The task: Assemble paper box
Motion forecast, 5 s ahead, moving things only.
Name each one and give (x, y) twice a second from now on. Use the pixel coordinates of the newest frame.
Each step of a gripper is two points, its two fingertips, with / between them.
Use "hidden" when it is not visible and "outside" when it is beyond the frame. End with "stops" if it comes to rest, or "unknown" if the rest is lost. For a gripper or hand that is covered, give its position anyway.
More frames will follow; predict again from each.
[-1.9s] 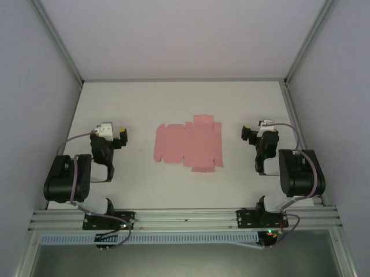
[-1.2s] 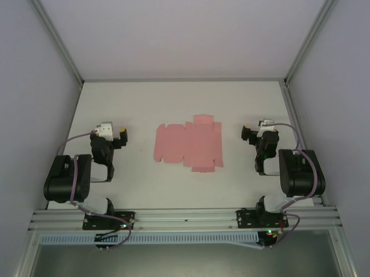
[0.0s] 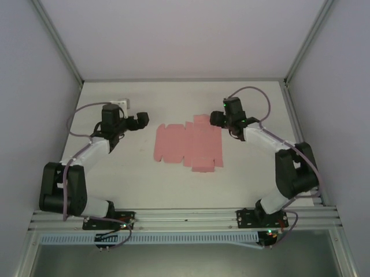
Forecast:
pink paper box: (191, 143) (191, 143) (191, 143) (195, 144) (199, 140) (200, 138) (200, 138) (197, 131) (194, 122) (191, 113) (190, 112)
robot's left gripper: (127, 115)/(145, 113) (148, 135)/(163, 132) (154, 139)/(169, 136) (163, 139)/(175, 136) (176, 130)/(182, 127) (178, 124)/(190, 125) (185, 130)/(194, 129) (189, 132)/(194, 132) (182, 122)/(187, 123) (176, 114)/(179, 118) (173, 117)/(175, 122)
robot's right gripper: (214, 115)/(227, 117) (211, 132)/(220, 133) (214, 137)/(220, 138) (214, 137)/(220, 138) (215, 136)/(220, 138) (214, 136)/(219, 137) (213, 135)/(218, 136) (211, 134)/(216, 136) (214, 130)/(223, 133) (218, 121)/(226, 121) (211, 112)/(211, 109)

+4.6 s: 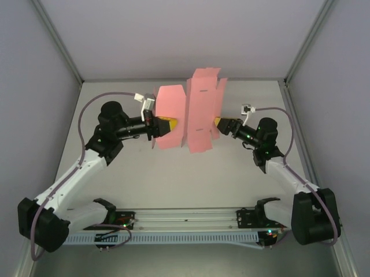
pink paper box: (191, 111) (190, 112) (189, 112) (189, 117) (188, 125) (188, 133) (185, 138) (179, 141) (176, 147) (176, 154) (176, 156)
robot's left gripper: (175, 115)/(177, 120) (173, 117)/(175, 122) (168, 115)/(171, 120) (166, 116)/(170, 119) (152, 115)/(167, 119) (131, 140)/(151, 138) (157, 143)/(173, 142) (164, 146)/(179, 144) (150, 138)/(167, 136) (132, 124)/(150, 119) (146, 127)/(165, 126)
robot's right gripper: (216, 119)/(222, 118) (210, 112)/(210, 110) (212, 114)/(212, 113) (212, 116)/(213, 115) (212, 116)/(212, 116) (209, 133)/(209, 132) (202, 125)/(203, 125) (194, 123)/(194, 122) (186, 125)/(187, 124) (184, 127)/(184, 127) (184, 128)/(184, 127)

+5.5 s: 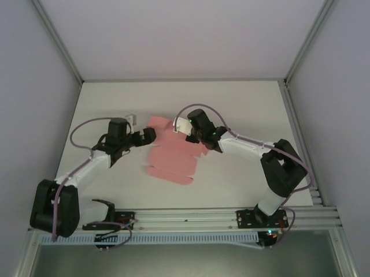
pink paper box: (176, 150) (176, 147) (176, 147) (182, 153) (183, 152) (185, 150) (187, 151) (189, 154) stops
robot's left gripper: (137, 134)/(154, 130) (150, 138)/(155, 136) (160, 132)/(160, 132) (175, 141)/(175, 141) (135, 126)/(153, 126) (131, 122)/(147, 119) (156, 137)/(166, 140) (164, 138)/(171, 142) (169, 140)/(175, 145) (173, 139)/(173, 139) (172, 136)/(172, 136)
robot's right gripper: (187, 125)/(187, 125) (188, 124)/(188, 124) (189, 124)/(189, 124) (191, 128)/(191, 128) (192, 127)/(192, 127) (189, 125)/(189, 124) (191, 125)/(191, 125) (190, 129)/(190, 128) (190, 132)/(190, 132) stops

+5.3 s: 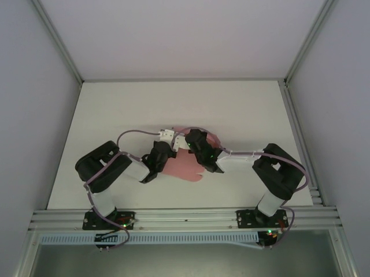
pink paper box: (188, 154) (187, 154) (180, 148) (180, 145) (179, 142) (178, 140) (179, 141) (180, 142) (177, 141) (175, 140) (174, 143)
robot's left gripper: (172, 135)/(172, 135) (171, 137)/(171, 137) (163, 129)/(163, 129) (162, 126)/(162, 126) (162, 125)/(162, 125) (157, 123)/(157, 123) (157, 123)/(157, 123) (162, 124)/(162, 124) (156, 122)/(156, 122) (158, 123)/(158, 123) (159, 124)/(159, 124)
robot's right gripper: (191, 131)/(191, 130) (187, 133)/(192, 122) (193, 121)/(212, 105) (199, 123)/(220, 112) (193, 121)/(213, 112) (212, 130)/(234, 127) (205, 131)/(226, 125) (193, 130)/(212, 123) (199, 129)/(218, 122) (219, 120)/(234, 117) (192, 129)/(199, 123)

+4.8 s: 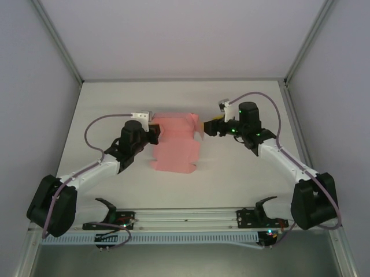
pink paper box: (176, 141) (173, 144) (173, 144) (175, 143) (180, 138) (182, 137) (182, 138) (179, 141) (163, 144) (165, 149) (168, 149)
robot's left gripper: (159, 123)/(159, 123) (159, 125)/(159, 125) (158, 125)/(158, 125) (158, 126)/(158, 126) (161, 122)/(161, 122) (158, 121)/(158, 121) (163, 122)/(163, 122) (161, 122)/(161, 122) (172, 120)/(172, 120) (182, 139)/(182, 139) (192, 130)/(187, 146)
robot's right gripper: (202, 123)/(211, 118) (187, 130)/(194, 124) (188, 131)/(196, 124) (184, 129)/(191, 124) (194, 115)/(195, 115) (196, 113)/(197, 113) (195, 115)/(202, 113) (183, 116)/(204, 109) (221, 125)/(241, 131) (230, 137)/(250, 145) (228, 137)/(248, 144)

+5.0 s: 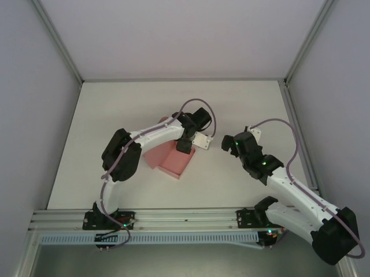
pink paper box: (168, 149) (168, 149) (168, 149) (169, 144) (179, 135) (186, 134) (186, 134) (185, 133) (183, 130) (181, 127) (180, 126)
robot's left gripper: (192, 130)/(187, 146) (160, 99)/(178, 115) (120, 121)/(141, 118) (118, 122)/(140, 118) (117, 122)/(139, 118) (134, 120)/(154, 121) (155, 111)/(170, 119) (164, 122)/(168, 126) (167, 123)/(167, 123) (165, 122)/(165, 122) (166, 110)/(166, 110)
robot's right gripper: (228, 137)/(248, 144) (211, 135)/(231, 136) (175, 138)/(186, 131) (182, 143)/(184, 142) (196, 143)/(196, 143) (197, 143)/(206, 143) (198, 117)/(217, 112) (196, 124)/(208, 118) (199, 125)/(208, 121) (202, 123)/(202, 122) (196, 111)/(196, 111)

